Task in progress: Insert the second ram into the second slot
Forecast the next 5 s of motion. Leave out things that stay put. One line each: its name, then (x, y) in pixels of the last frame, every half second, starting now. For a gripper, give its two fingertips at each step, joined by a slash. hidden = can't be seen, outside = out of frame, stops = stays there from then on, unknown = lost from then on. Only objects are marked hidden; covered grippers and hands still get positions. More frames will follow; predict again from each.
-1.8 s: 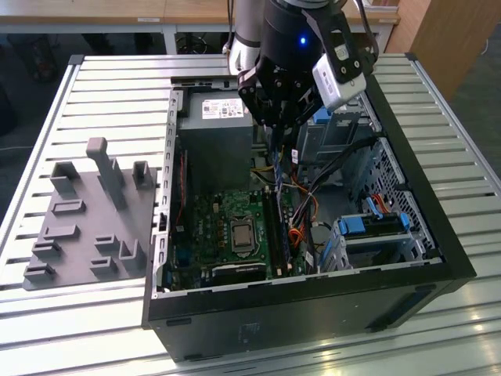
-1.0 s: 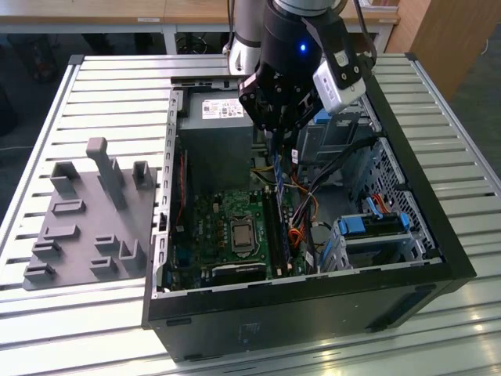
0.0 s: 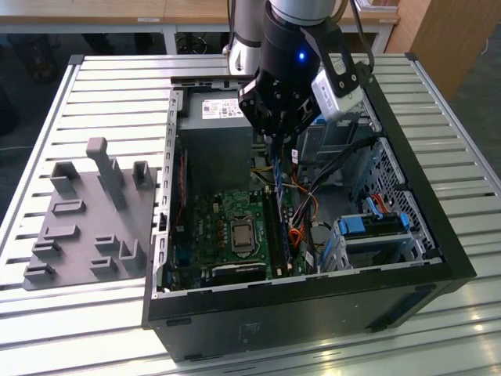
blue RAM stick: (279, 181) (278, 182) (278, 184) (278, 187) (277, 189) (277, 190) stops
black robot gripper: (274, 168)/(279, 168) (273, 169)/(279, 169) (273, 171)/(279, 171) (273, 174)/(279, 174) (273, 176)/(278, 176) (272, 177)/(278, 177) stops

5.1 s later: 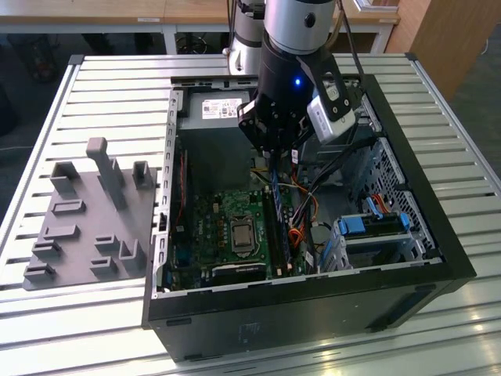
blue RAM stick: (277, 194) (277, 197) (276, 198) (276, 199) (276, 200) (276, 201) stops
black robot gripper: (272, 182)/(278, 182) (272, 184)/(277, 184) (272, 186)/(277, 186) (272, 187)/(277, 187) (272, 188)/(277, 188) (272, 189)/(277, 189) stops

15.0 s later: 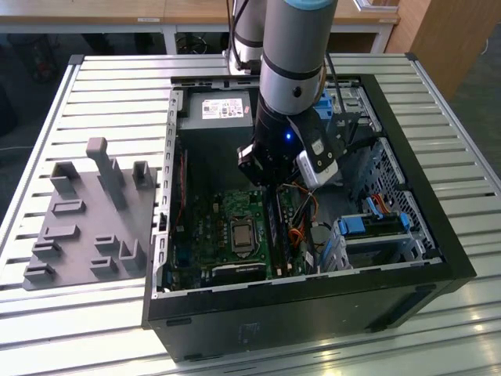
blue RAM stick: (274, 221) (274, 223) (274, 224) (274, 224) (275, 226) (275, 226) (275, 227) stops
black robot gripper: (270, 211)/(275, 211) (270, 212)/(275, 212) (270, 213)/(275, 213) (271, 214)/(275, 214) (272, 215)/(276, 215) (272, 216)/(276, 216) (272, 217)/(276, 217) (272, 218)/(276, 218) stops

